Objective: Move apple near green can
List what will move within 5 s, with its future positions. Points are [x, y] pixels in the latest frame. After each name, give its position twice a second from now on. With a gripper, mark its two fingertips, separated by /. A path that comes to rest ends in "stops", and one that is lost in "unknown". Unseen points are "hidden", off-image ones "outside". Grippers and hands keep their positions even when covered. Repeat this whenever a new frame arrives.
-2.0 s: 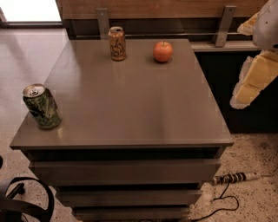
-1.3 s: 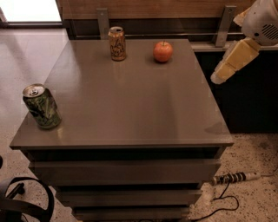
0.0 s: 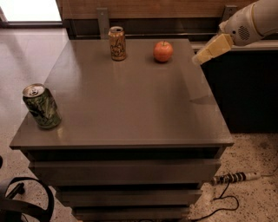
robot gripper: [195, 61]/[220, 26] [185, 62]/[209, 31] [174, 64]/[198, 36] [164, 65]/[189, 41] [157, 64]/[182, 44] [150, 62]/[175, 46] [149, 61]/[167, 47] [149, 59]/[159, 47] [150, 58]/[155, 48] [149, 58]/[154, 47] [149, 56]/[154, 46]

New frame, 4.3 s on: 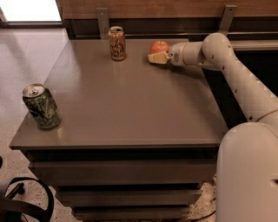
red apple: [160, 51] [160, 49] [160, 46] [160, 48] [158, 54] [153, 63] [136, 80] [133, 83] [124, 89] [113, 96] [103, 104]
robot gripper: [149, 58]/[154, 48] [149, 56]/[154, 46] [150, 55]/[155, 44] [150, 58]/[155, 45] [147, 65]/[152, 50] [141, 75]/[146, 59] [124, 93]/[130, 74] [120, 96]/[126, 77] [111, 102]/[118, 82] [100, 111]/[107, 89] [90, 120]/[97, 96]

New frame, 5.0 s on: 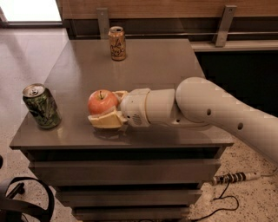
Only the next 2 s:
red apple: [103, 104] [95, 112] [86, 117] stops
robot gripper: [90, 120]/[97, 96] [83, 127]/[89, 104] [74, 132]/[81, 108] stops

